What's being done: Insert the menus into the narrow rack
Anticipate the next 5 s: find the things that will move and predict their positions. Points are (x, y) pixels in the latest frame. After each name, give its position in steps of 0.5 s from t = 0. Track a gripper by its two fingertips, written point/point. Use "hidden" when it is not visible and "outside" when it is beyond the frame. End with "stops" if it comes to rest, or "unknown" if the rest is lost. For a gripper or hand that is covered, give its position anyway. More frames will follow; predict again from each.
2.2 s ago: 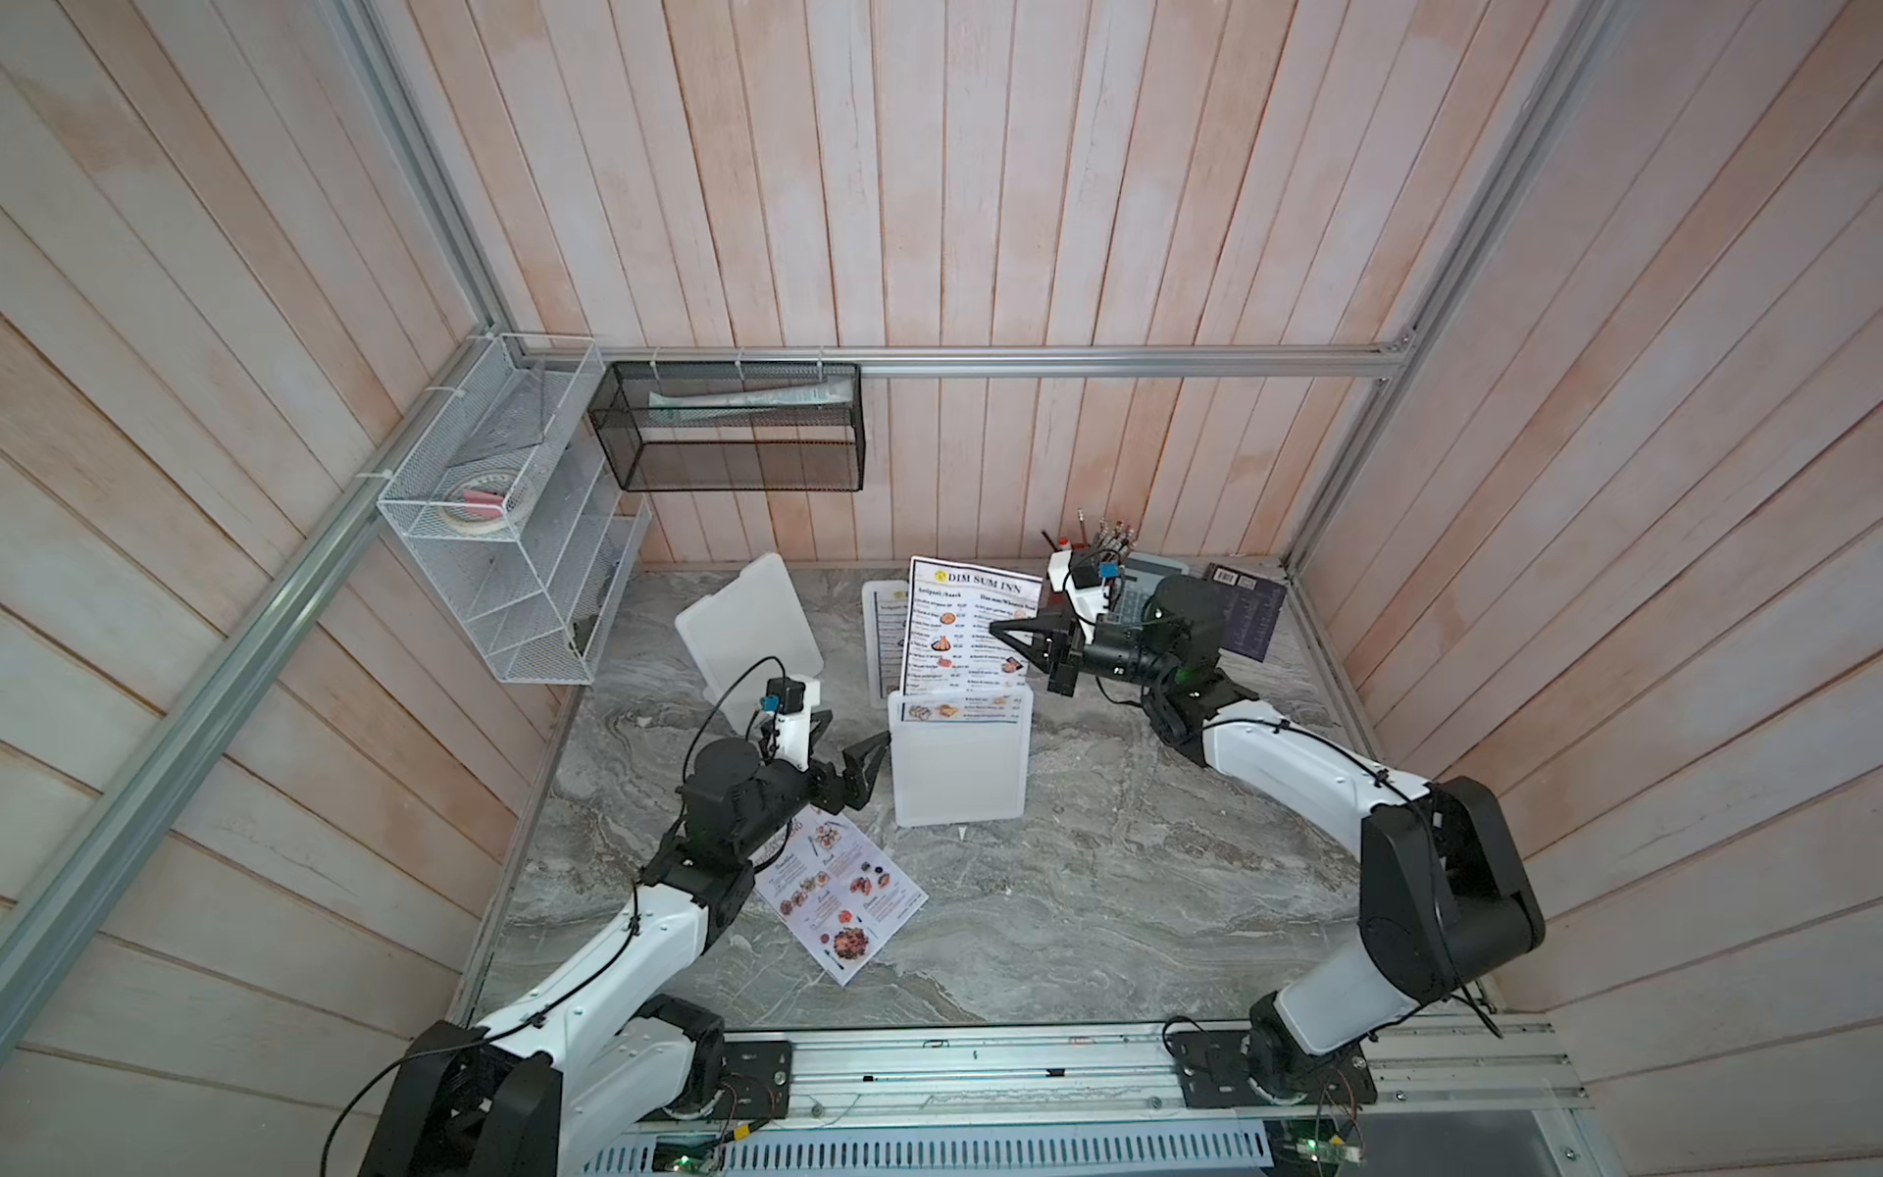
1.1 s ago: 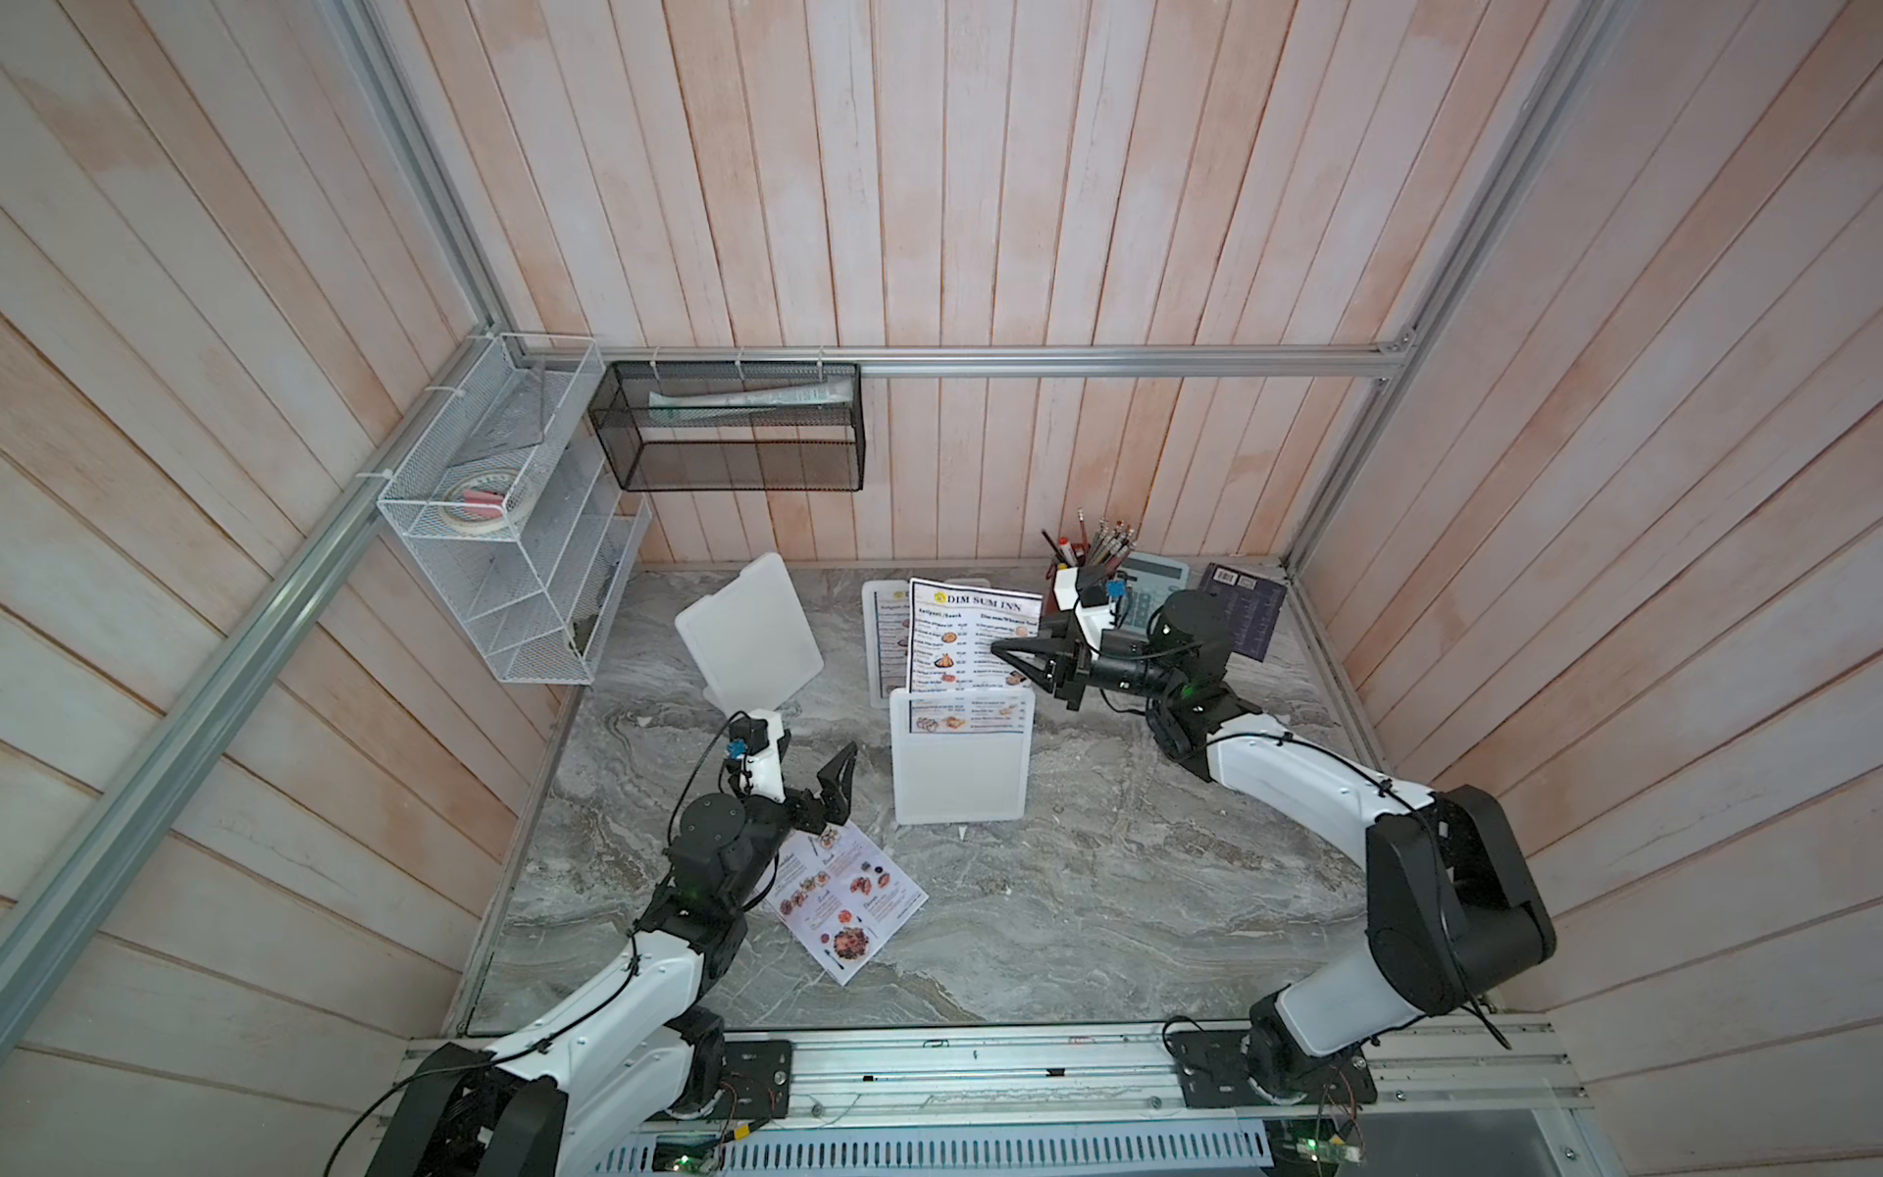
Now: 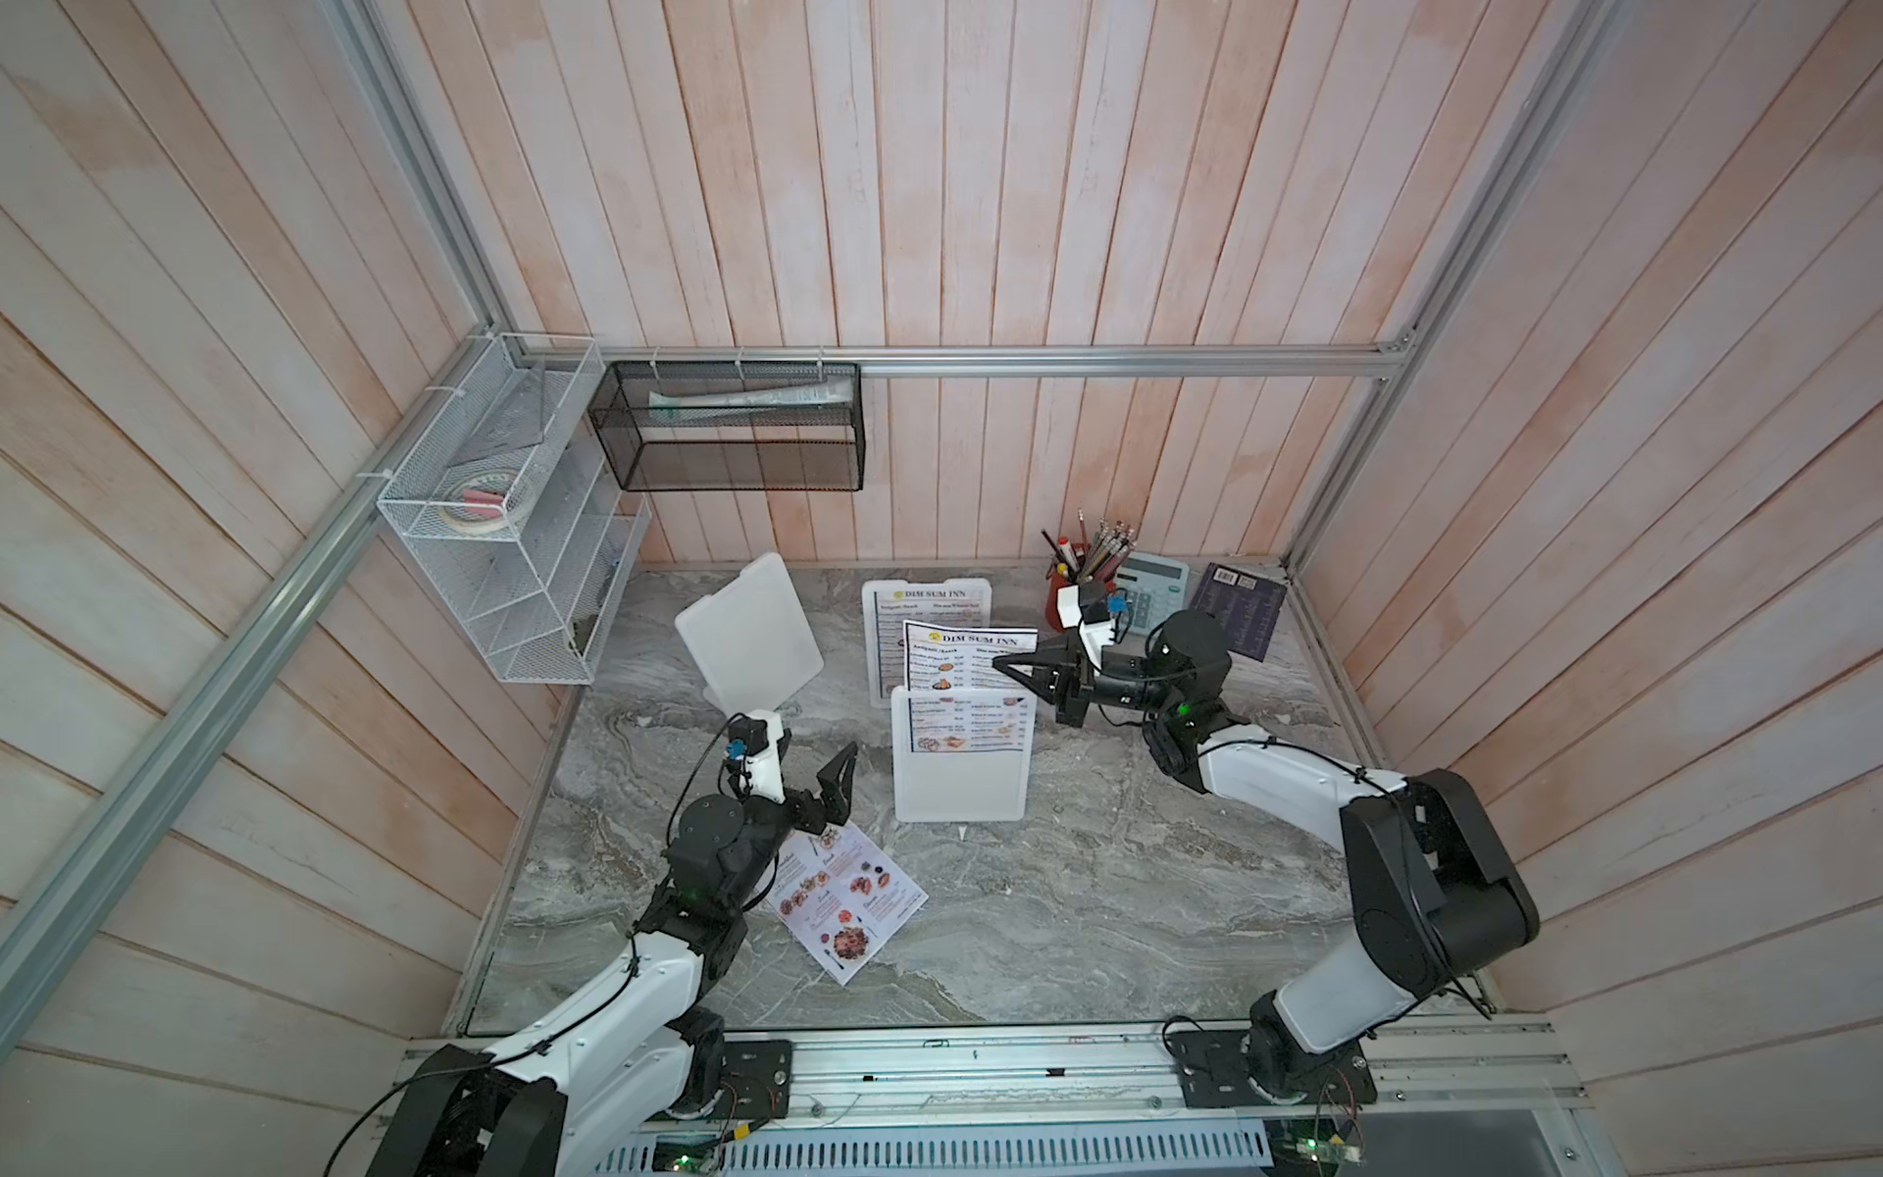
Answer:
dim sum menu sheet: (968, 691) (966, 691) (963, 700) (963, 706) (965, 713) (966, 724) stops

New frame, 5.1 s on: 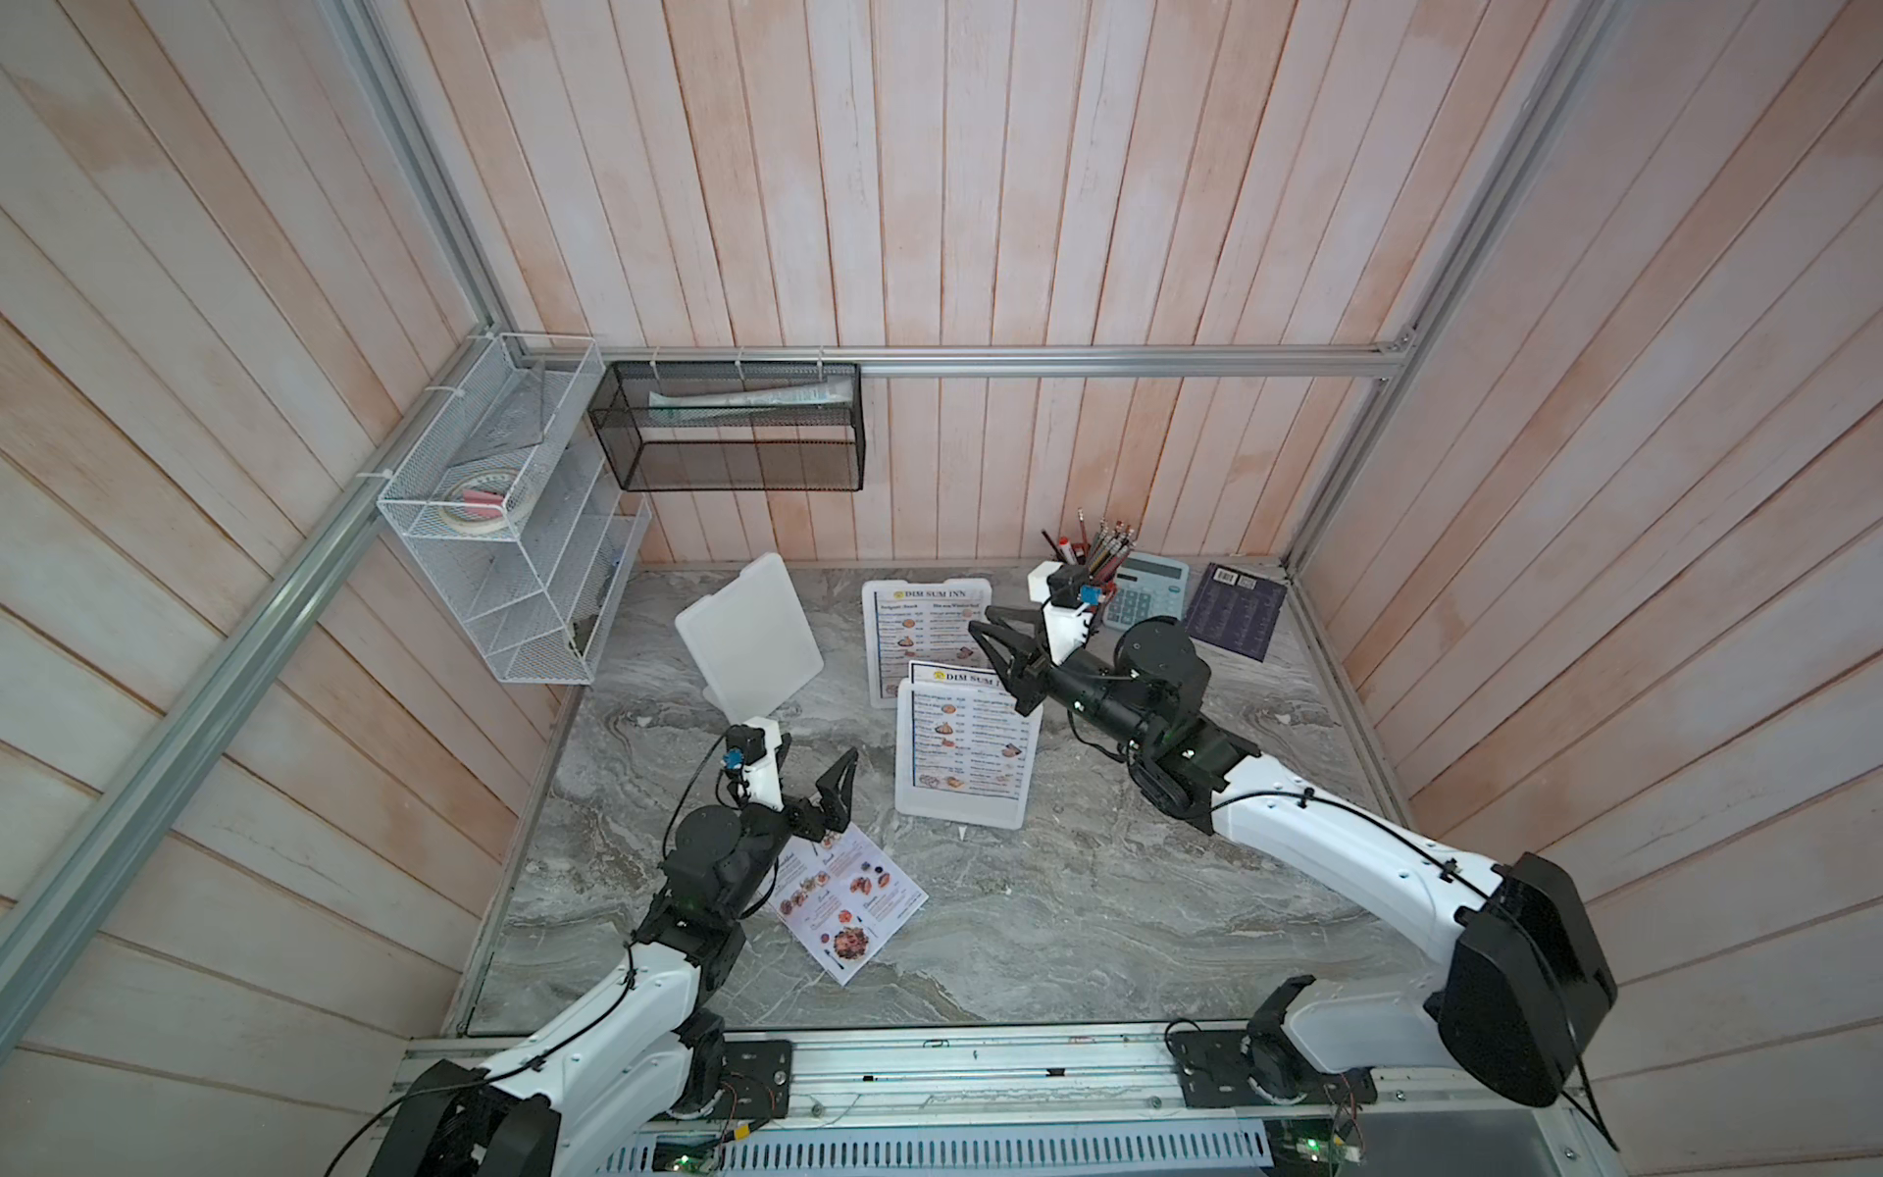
robot's right gripper: (971, 624)/(986, 612) (965, 609)/(988, 602) (967, 620)/(990, 614) (967, 617)/(990, 612) (944, 628)/(971, 621) (944, 636)/(970, 630) (935, 614)/(974, 604) (935, 636)/(967, 627) (940, 655)/(972, 646) (986, 642)/(1019, 637) (1021, 653)/(1053, 651)

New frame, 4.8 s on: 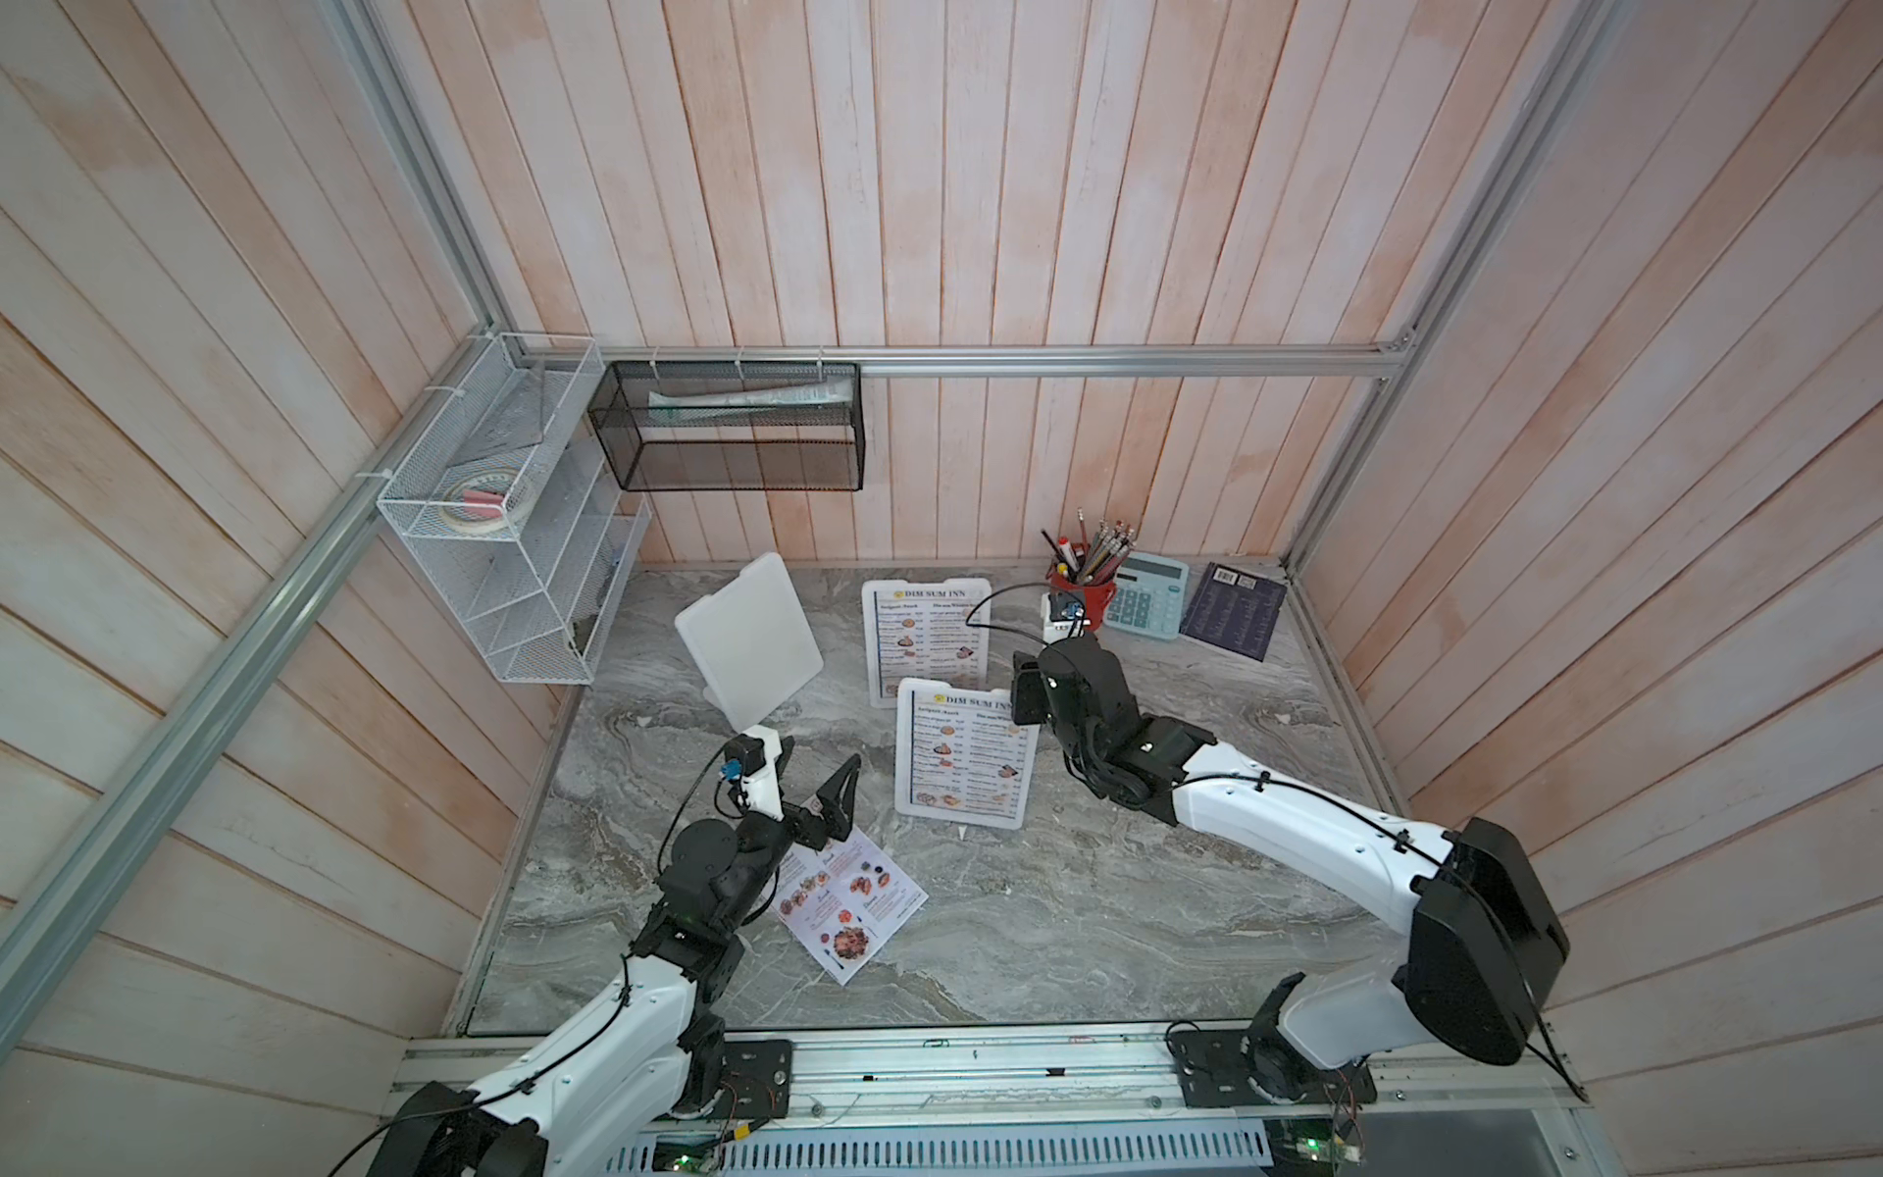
dim sum menu sheet: (965, 753) (965, 753) (965, 753) (978, 751) (1010, 744) (1043, 736) (1081, 721) (1103, 711) stops
white menu holder: (965, 756) (965, 756) (965, 756) (978, 754) (1010, 747) (1043, 738) (1081, 722) (1103, 712) stops
robot's left gripper: (794, 741)/(857, 759) (817, 746)/(877, 772) (852, 744)/(904, 776) (883, 718)/(928, 743) (942, 710)/(982, 736) (1018, 700)/(1056, 726) (1065, 682)/(1101, 706) (1032, 708)/(1077, 733) (1002, 736)/(1044, 761) (1015, 734)/(1048, 752) (1027, 719)/(1057, 729)
robot's right gripper: (1016, 656)/(1049, 654) (1049, 655)/(1094, 652) (1040, 761)/(1086, 745) (1014, 765)/(1058, 747) (1047, 754)/(1090, 747) (1107, 754)/(1150, 754) (1134, 760)/(1175, 769) (1120, 750)/(1153, 759) (1135, 738)/(1165, 749) (1134, 744)/(1162, 752) (1105, 766)/(1133, 773)

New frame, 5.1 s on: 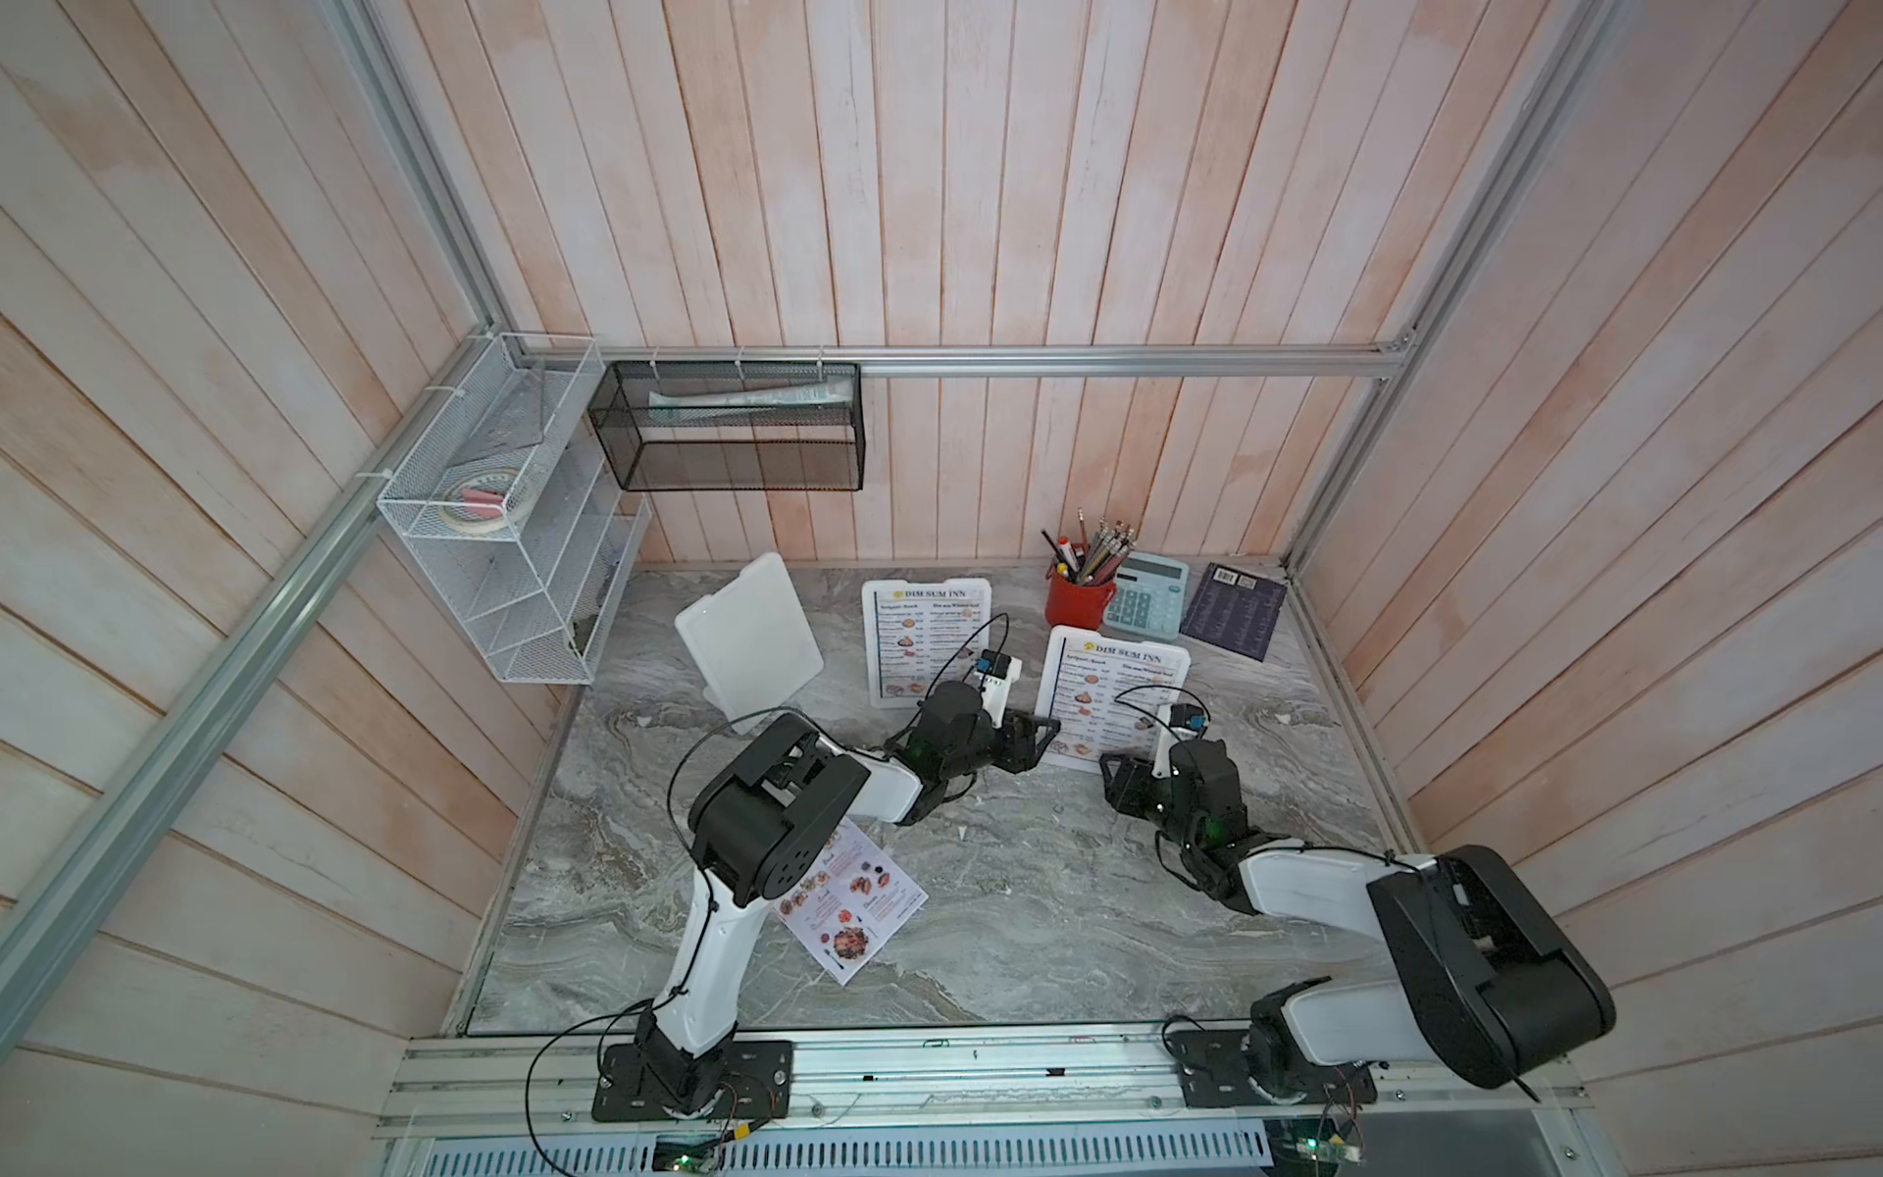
dim sum menu sheet: (1109, 700) (1103, 665) stops
white menu holder: (1109, 700) (1103, 665) stops
robot's left gripper: (1028, 716)/(1058, 726) (1019, 688)/(1045, 692) (1014, 703)/(1042, 706) (955, 689)/(992, 696) (890, 685)/(927, 684) (883, 680)/(919, 677) (794, 668)/(854, 666) (655, 688)/(720, 656) (661, 668)/(717, 638) (703, 647)/(725, 637) (720, 652)/(744, 643)
robot's right gripper: (1104, 758)/(1131, 765) (1106, 715)/(1130, 724) (1096, 702)/(1119, 710) (1080, 697)/(1103, 705) (1065, 691)/(1088, 698) (1065, 692)/(1087, 699) (1105, 691)/(1138, 693) (1185, 741)/(1236, 752) stops

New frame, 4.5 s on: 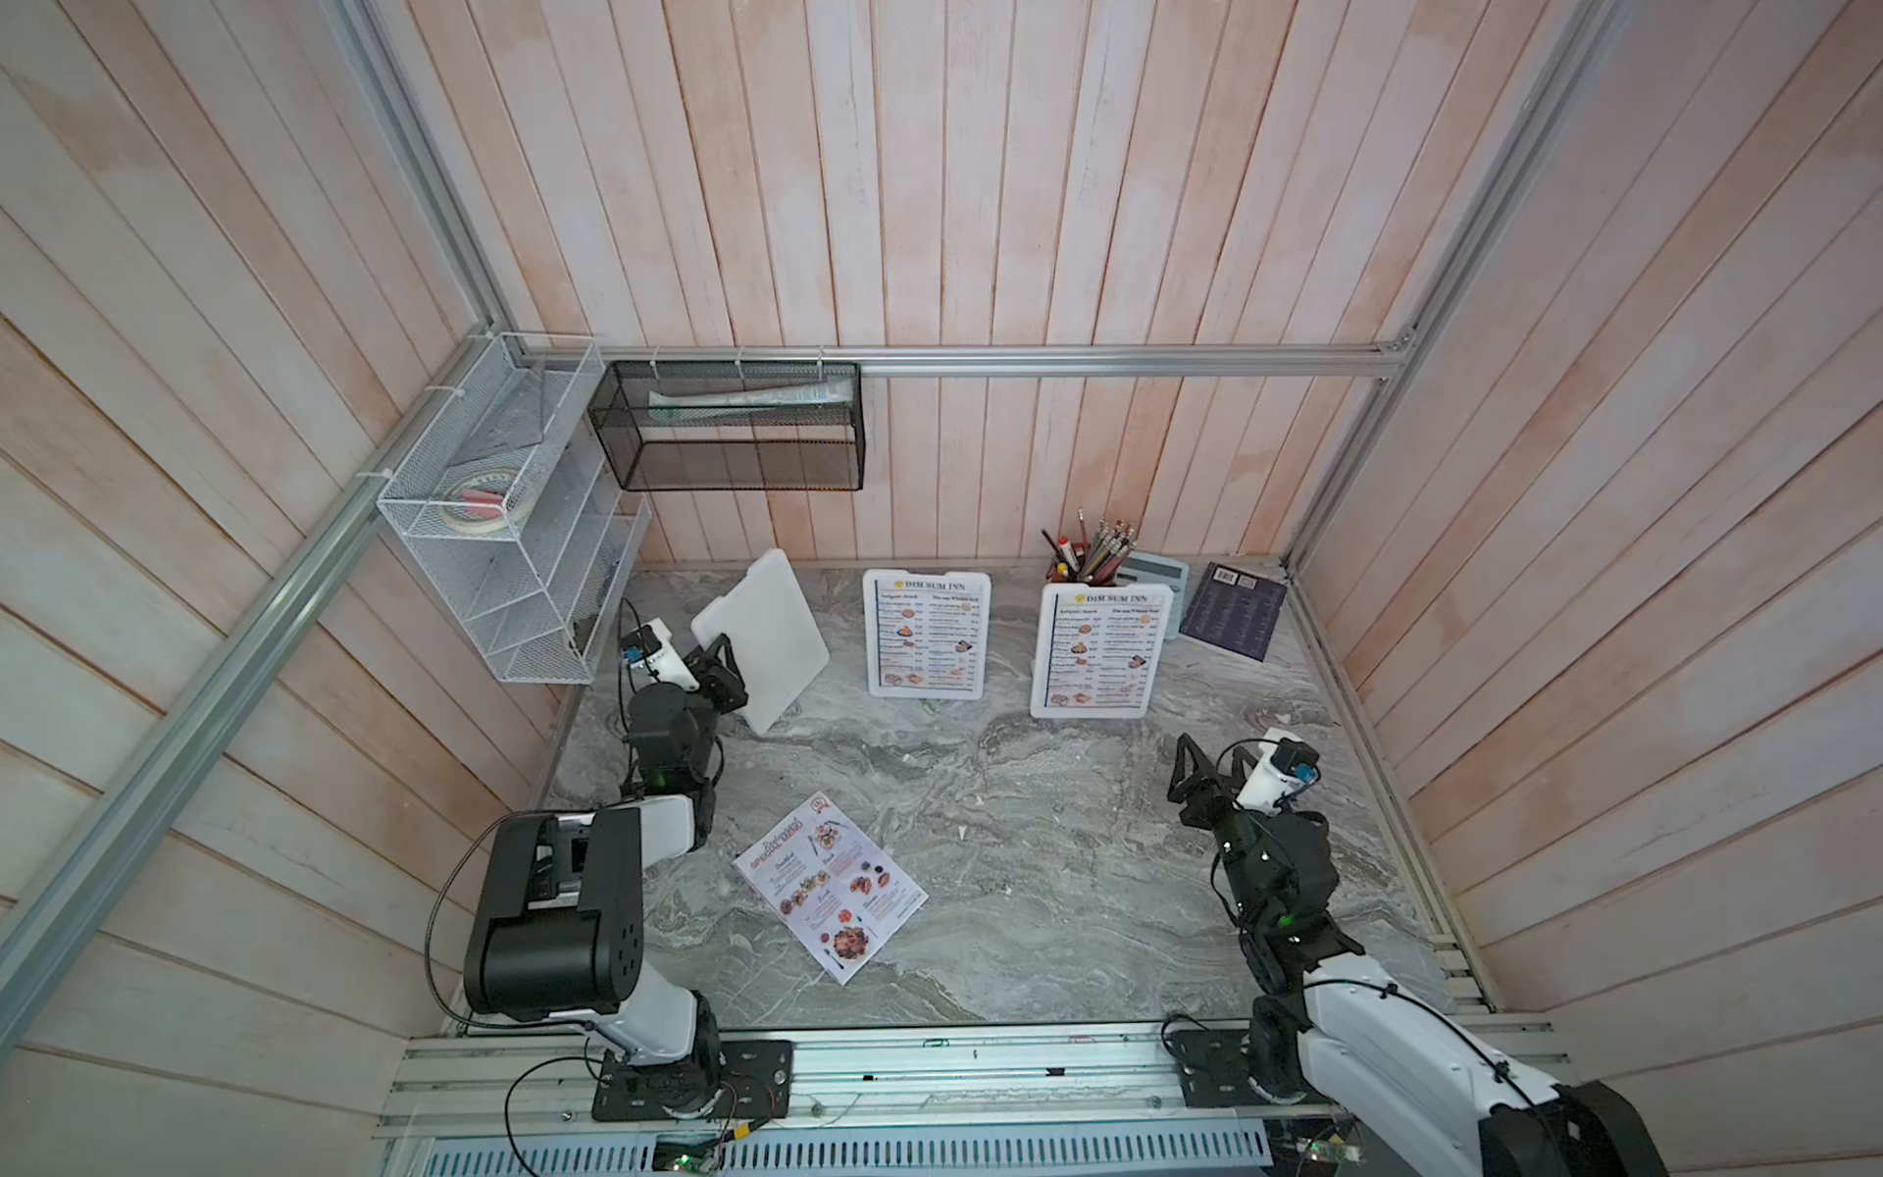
white menu holder: (762, 639) (766, 639) (772, 634) (812, 670) (871, 728) (930, 786) (985, 794) (1041, 801) (1070, 802) (1060, 790) (1056, 786)
robot's left gripper: (705, 648)/(725, 639) (721, 653)/(746, 643) (753, 639)/(764, 635) (744, 654)/(749, 652) (782, 694)/(788, 694) (899, 770)/(903, 773) (993, 783)/(996, 787) (1043, 795)/(1046, 800) (1016, 770)/(1030, 791) (980, 751)/(1013, 782) (865, 717)/(930, 725)

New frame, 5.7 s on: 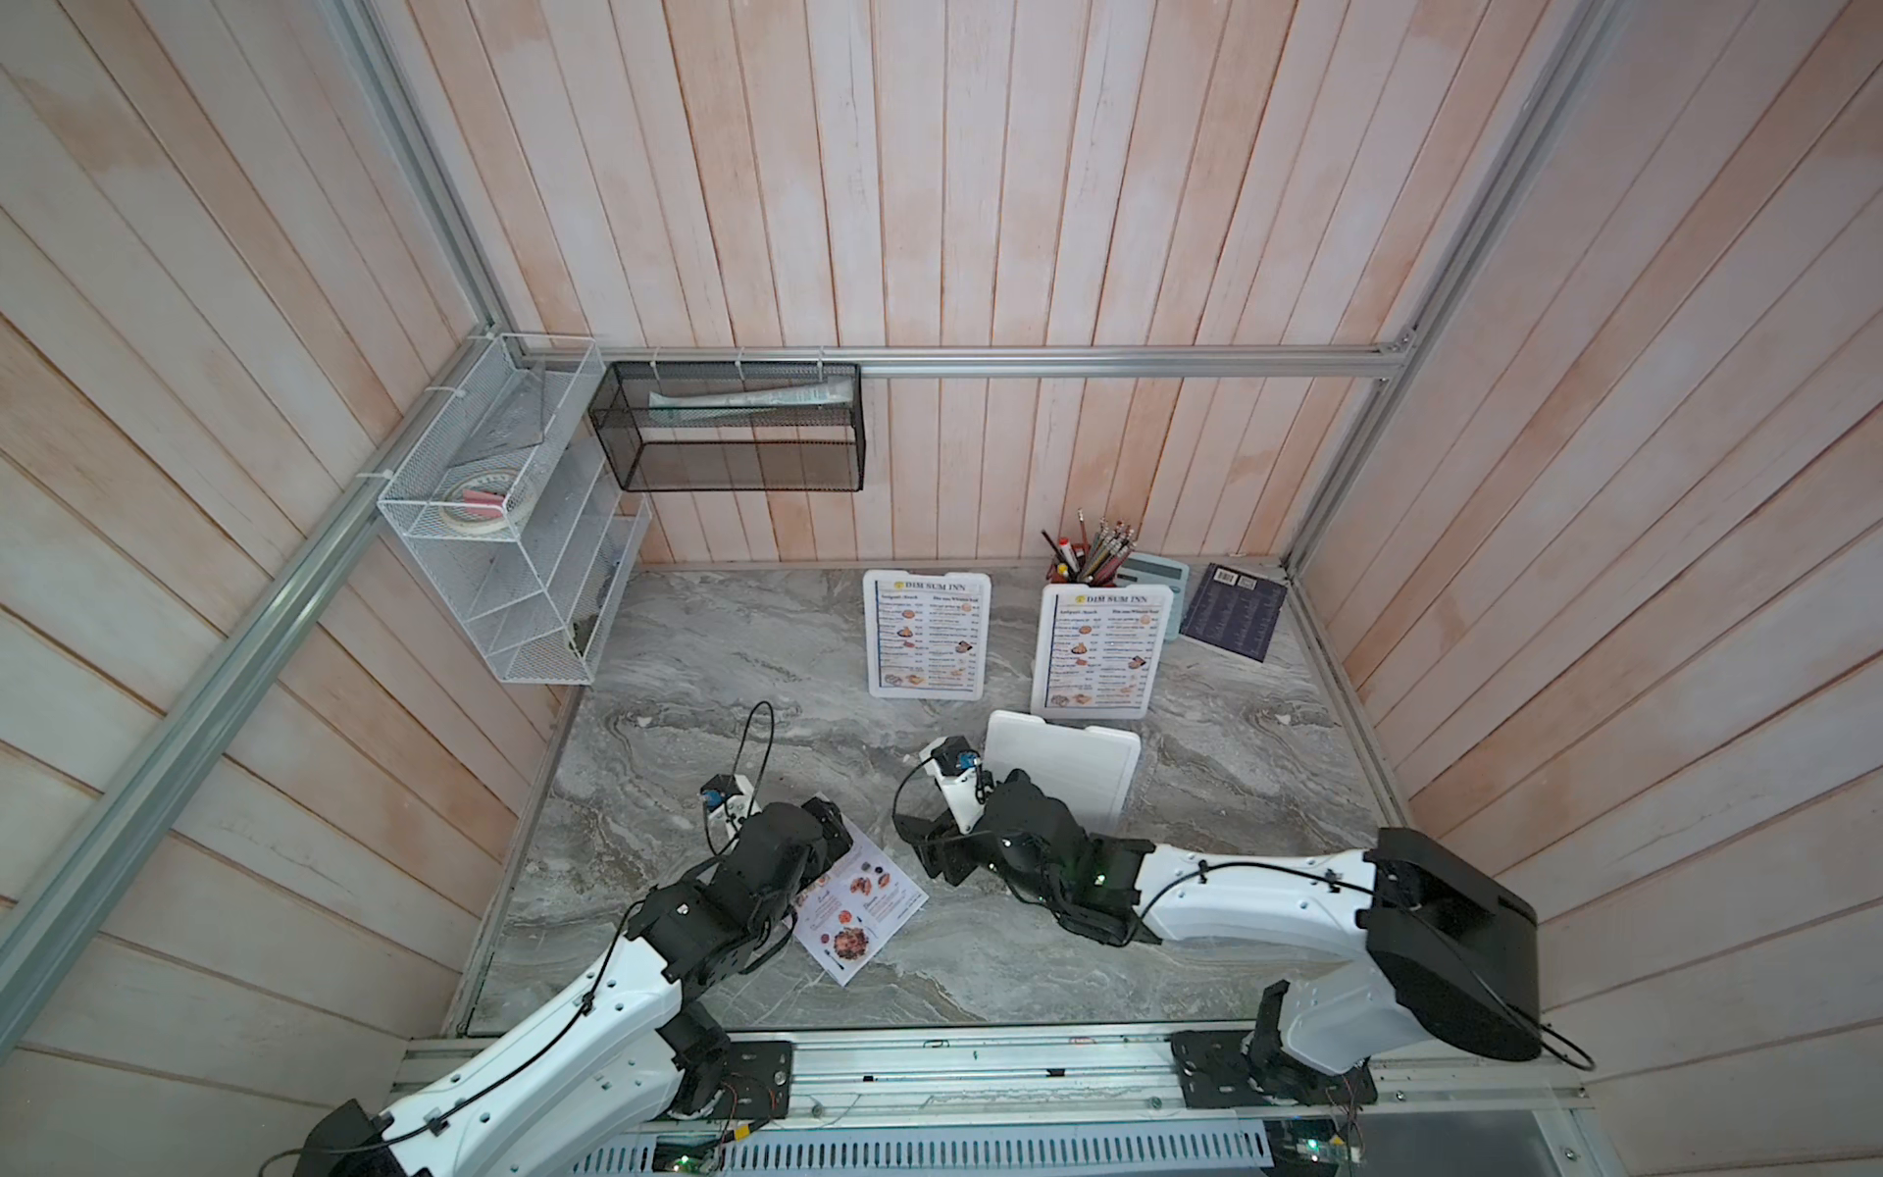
pink specials menu sheet: (833, 886) (836, 884) (853, 872) (866, 853) (868, 844) (866, 841) (858, 845) (845, 855) (833, 865) (850, 789) (903, 762)
robot's left gripper: (776, 855)/(833, 810) (779, 919)/(829, 862) (804, 908)/(853, 852) (813, 877)/(855, 821) (809, 872)/(854, 817) (818, 881)/(860, 828) (846, 837)/(883, 792) (840, 833)/(855, 815) (821, 849)/(821, 849) (847, 774)/(847, 774) (913, 747)/(913, 747)
robot's right gripper: (895, 815)/(935, 781) (868, 821)/(899, 800) (863, 824)/(893, 805) (867, 850)/(897, 832) (872, 840)/(903, 823) (878, 819)/(909, 805) (867, 828)/(897, 813) (869, 830)/(900, 814) (870, 817)/(901, 801) (915, 799)/(943, 776) (1003, 784)/(1022, 748)

